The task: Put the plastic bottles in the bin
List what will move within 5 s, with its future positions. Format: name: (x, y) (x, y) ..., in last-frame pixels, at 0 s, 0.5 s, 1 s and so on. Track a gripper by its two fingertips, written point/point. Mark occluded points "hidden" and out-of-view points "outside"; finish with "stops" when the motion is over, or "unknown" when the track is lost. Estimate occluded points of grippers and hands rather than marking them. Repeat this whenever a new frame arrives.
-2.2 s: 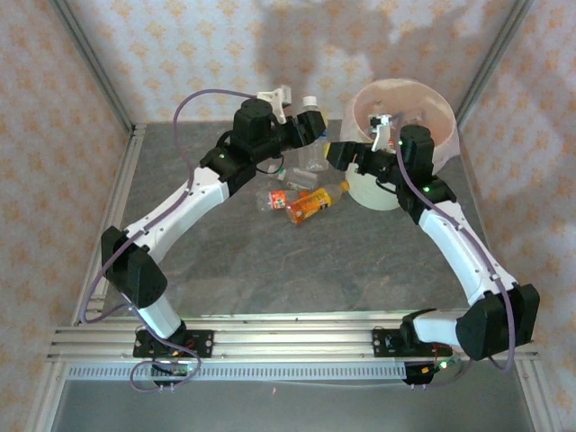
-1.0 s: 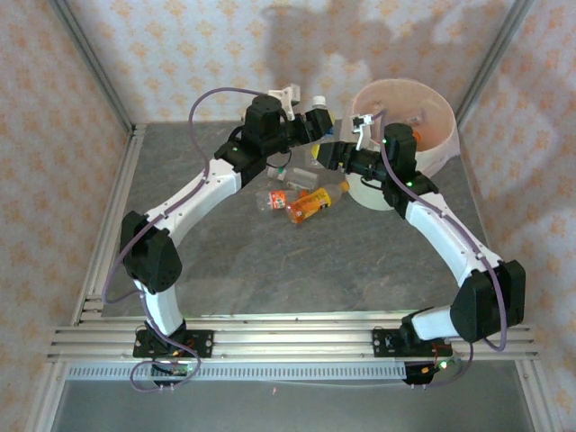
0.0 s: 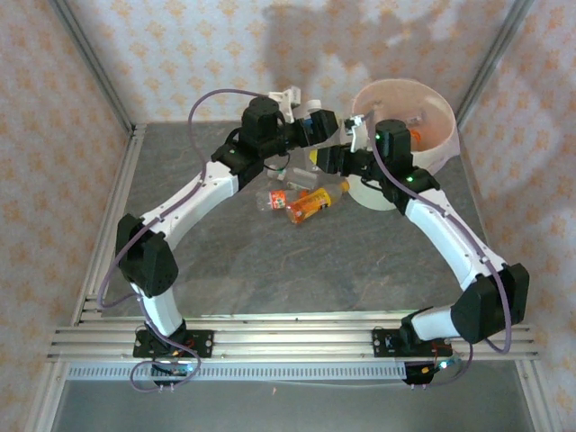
water bottle with blue label: (316, 138) (364, 109) (401, 104) (402, 134) stops
robot's left gripper: (313, 126)/(336, 118) (261, 119)/(287, 106) (250, 136)/(280, 123) (246, 138)/(276, 124) (248, 145)/(277, 130) (247, 147)/(275, 132) (250, 152)/(277, 136) (251, 163)/(278, 146) (241, 171)/(266, 151) (227, 183)/(251, 162) (227, 183)/(251, 162)
robot's right gripper: (315, 153)/(325, 151) (365, 110)/(378, 109) (394, 114)/(411, 117) (401, 114)/(436, 121) (398, 122)/(421, 125) (398, 133)/(414, 131) (410, 123)/(430, 121) (387, 115)/(421, 117) (316, 175)/(339, 153) (316, 226)/(318, 200) (316, 224)/(312, 200)

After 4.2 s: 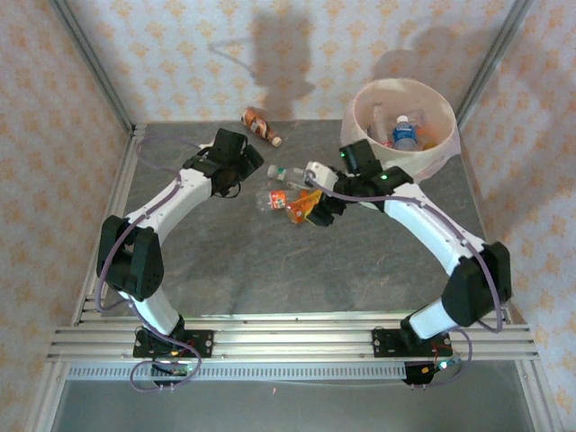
orange drink bottle with yellow cap: (315, 203) (317, 204) (318, 206) (320, 209) (327, 222) (333, 226) (340, 193) (363, 133) (396, 103) (406, 117) (397, 126)
robot's right gripper: (308, 213)/(319, 185) (319, 231)/(317, 206) (314, 220)/(309, 195) (312, 222)/(309, 205) (328, 243)/(328, 224) (323, 239)/(325, 223) (317, 210)/(322, 196) (347, 119)/(360, 111) (412, 62)/(427, 65) (396, 109)/(422, 115) (406, 79)/(437, 89)

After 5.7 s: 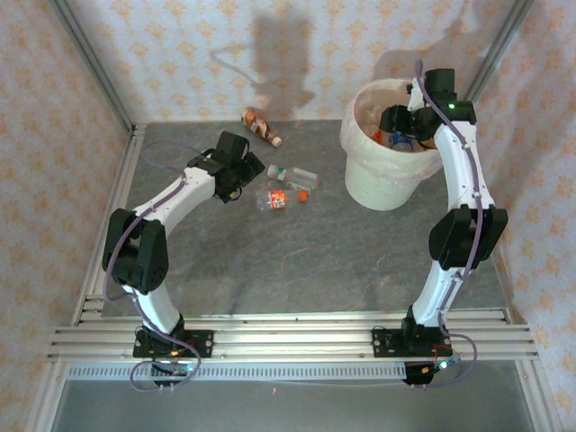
clear bottle with orange label and cap: (281, 199) (281, 199) (284, 199) (287, 200) (288, 203) (289, 206) (294, 193) (302, 170) (310, 152) (319, 152) (322, 151)
robot's left gripper: (232, 189)/(255, 168) (236, 191)/(259, 170) (248, 196)/(267, 173) (264, 202)/(278, 176) (267, 208)/(284, 184) (273, 209)/(294, 192) (273, 207)/(287, 197) (277, 169)/(293, 161) (304, 143)/(317, 139) (316, 141)/(328, 139) (314, 140)/(332, 138)
robot's right gripper: (383, 124)/(403, 129) (389, 117)/(418, 122) (404, 113)/(438, 126) (406, 123)/(439, 135) (390, 132)/(422, 139) (370, 148)/(400, 145) (354, 164)/(380, 152) (338, 169)/(362, 158) (307, 181)/(328, 169) (302, 168)/(319, 161) (305, 167)/(317, 161)

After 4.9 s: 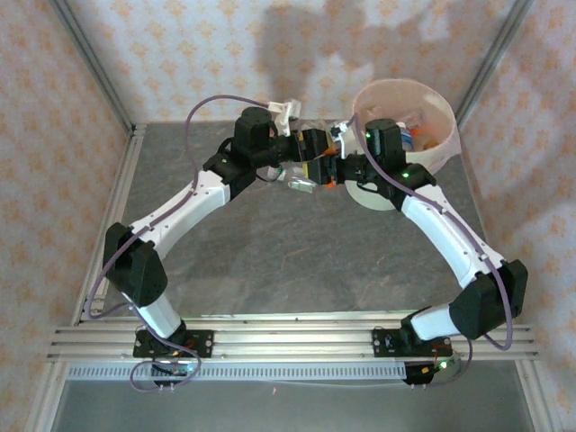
clear bottle with orange label and cap: (320, 150) (329, 153) (362, 143) (394, 132) (420, 124) (420, 124) (421, 123) stops
robot's left gripper: (317, 139)/(330, 138) (292, 142)/(318, 137) (250, 149)/(280, 134) (245, 153)/(275, 138) (241, 160)/(270, 144) (243, 164)/(271, 147) (254, 169)/(280, 150) (271, 183)/(293, 163) (266, 189)/(285, 167) (266, 192)/(282, 174) (267, 193)/(283, 176)
robot's right gripper: (304, 167)/(316, 161) (313, 169)/(328, 162) (355, 119)/(373, 114) (394, 105)/(415, 104) (412, 120)/(439, 113) (415, 121)/(449, 113) (399, 119)/(439, 116) (370, 157)/(403, 156) (366, 157)/(398, 155) (364, 158)/(396, 155) (358, 163)/(388, 157)

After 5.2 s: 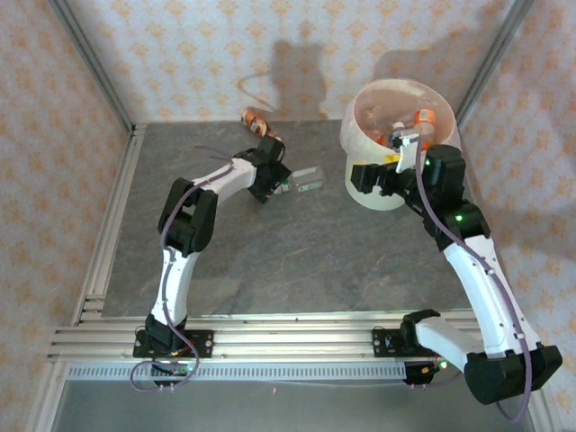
clear bottle with green neck band: (300, 181) (300, 186) (297, 186) (297, 186) (301, 177) (308, 153) (367, 115) (392, 103) (384, 116) (383, 124) (380, 125)
robot's left gripper: (267, 195)/(283, 178) (276, 213)/(294, 197) (265, 223)/(283, 205) (231, 219)/(249, 194) (228, 215)/(247, 191) (229, 215)/(248, 191) (240, 209)/(258, 185) (240, 208)/(259, 184) (240, 208)/(259, 184) (241, 206)/(259, 182) (242, 203)/(261, 179)
robot's right gripper: (354, 166)/(384, 158) (324, 180)/(353, 176) (304, 191)/(334, 189) (288, 189)/(311, 173) (286, 192)/(303, 178) (291, 184)/(303, 175) (354, 98)/(374, 95) (397, 76)/(410, 90) (394, 72)/(409, 101) (388, 57)/(411, 81) (368, 89)/(392, 109)

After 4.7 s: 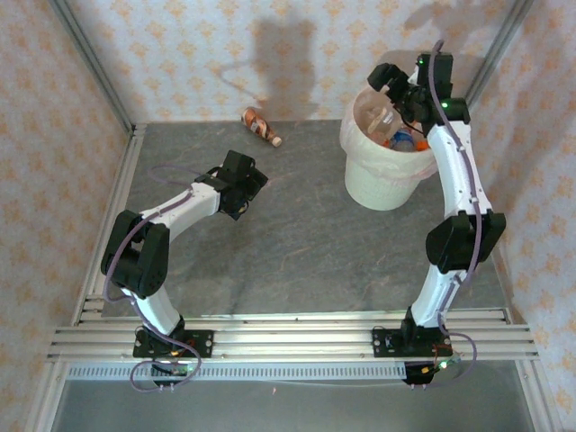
brown coffee bottle: (260, 127) (260, 127) (260, 127) (260, 127) (258, 127) (255, 127) (253, 128) (256, 133) (260, 139) (265, 138) (285, 138)
robot's left gripper: (241, 206)/(259, 182) (244, 192)/(264, 169) (246, 147)/(270, 129) (251, 147)/(273, 133) (257, 147)/(278, 138) (256, 143)/(268, 137) (245, 150)/(258, 144) (242, 151)/(252, 145) (238, 169)/(242, 167) (262, 167)/(266, 166) (283, 170)/(286, 171)
robot's right gripper: (374, 79)/(397, 100) (369, 88)/(394, 108) (375, 101)/(401, 116) (364, 126)/(392, 126) (363, 128)/(392, 126) (350, 128)/(378, 125) (277, 159)/(304, 153) (285, 161)/(314, 163) (290, 156)/(318, 163) (291, 123)/(315, 132) (284, 134)/(304, 137)

